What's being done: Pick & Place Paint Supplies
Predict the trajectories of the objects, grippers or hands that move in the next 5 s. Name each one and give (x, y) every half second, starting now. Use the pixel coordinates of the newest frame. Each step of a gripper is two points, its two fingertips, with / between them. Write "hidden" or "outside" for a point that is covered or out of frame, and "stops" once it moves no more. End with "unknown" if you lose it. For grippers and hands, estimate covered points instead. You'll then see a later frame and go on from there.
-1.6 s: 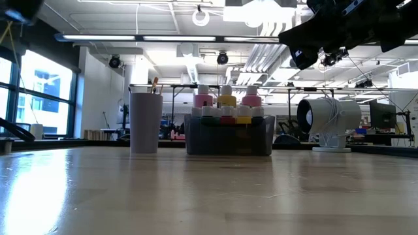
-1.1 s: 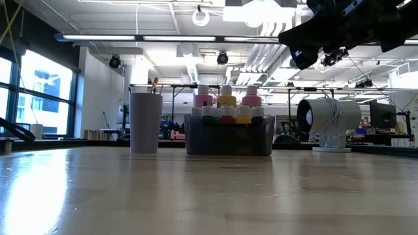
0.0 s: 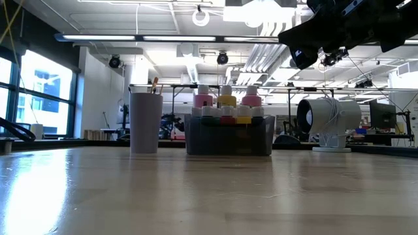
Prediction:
black paintbrush: hidden hidden (141, 163) (178, 163) (239, 163) (292, 163) (310, 163) (312, 163) (306, 163) stops
robot's left gripper: outside outside outside (35, 85)/(35, 85) (39, 85)/(39, 85) (37, 86)/(37, 86) (37, 86)/(37, 86) (44, 86)/(44, 86) stops
robot's right gripper: (277, 38)/(277, 38) (277, 38)/(277, 38) (277, 38)/(277, 38) (277, 103)/(277, 103) (275, 130)/(275, 130) (296, 168)/(296, 168) (307, 142)/(307, 142) (317, 140)/(317, 140) (318, 133)/(318, 133) (291, 96)/(291, 96) (304, 105)/(304, 105)

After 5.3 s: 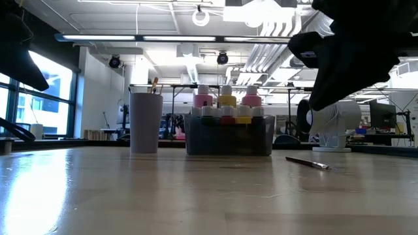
robot's right gripper: (310, 107)/(310, 107) (288, 90)/(288, 90) (270, 70)/(270, 70) (272, 89)/(272, 89) (291, 101)/(291, 101) (317, 129)/(317, 129) (325, 132)/(325, 132) (348, 165)/(317, 156) (340, 180)/(320, 173) (319, 168)/(302, 164) (325, 169)/(309, 166)

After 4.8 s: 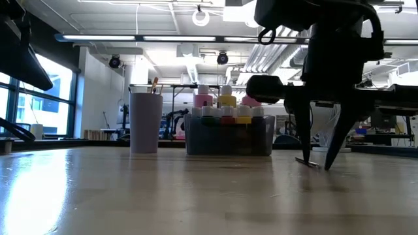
black paintbrush: (308, 163) (321, 166) (323, 161) (325, 156) (297, 163) (273, 161) (260, 159) (247, 158) (240, 157) stops
robot's right gripper: (324, 169)/(308, 166) (324, 169)/(315, 167) (327, 169)/(326, 169) (310, 149)/(310, 149) (288, 106)/(288, 106) (247, 132)/(247, 132) (235, 117)/(235, 117) (201, 139)/(201, 139) (204, 136)/(202, 134) (216, 147)/(206, 142) (206, 149)/(199, 146)

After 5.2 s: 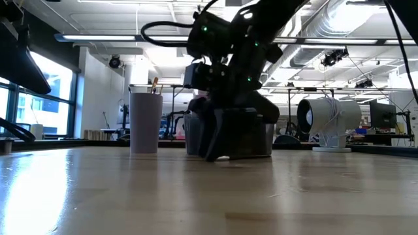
black paintbrush: (238, 157) (238, 157) (247, 157) (238, 119) (236, 68) (247, 24) (244, 21) (236, 27) (229, 33) (225, 30) (224, 28)
robot's left gripper: (49, 90)/(49, 90) (49, 90)/(49, 90) (49, 90)/(49, 90) (48, 90)/(48, 90) (52, 88)/(52, 88) (97, 62)/(97, 62) (91, 93)/(91, 93) (172, 50)/(172, 50) (204, 14)/(203, 8) (222, 15)/outside (233, 1)/outside
robot's right gripper: (211, 165)/(203, 161) (224, 170)/(220, 169) (223, 171)/(223, 171) (219, 116)/(219, 116) (226, 7)/(226, 7) outside outside outside outside outside outside

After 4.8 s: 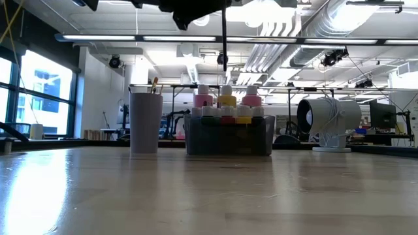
black paintbrush: (224, 29) (223, 25) (226, 26) (194, 30) (163, 35) (149, 56) (144, 82) (140, 98) (143, 119) stops
robot's left gripper: (231, 2)/outside outside outside (207, 16)/(207, 16) (174, 18)/(174, 17) (157, 44)/(157, 44) (150, 69)/(151, 68) (146, 75)/(150, 74) (147, 60)/(150, 58) (135, 45)/(135, 45) (113, 40)/(113, 40)
robot's right gripper: outside outside outside outside outside (301, 27)/(301, 27) (298, 18)/(298, 18) (296, 13)/(296, 13) outside outside outside

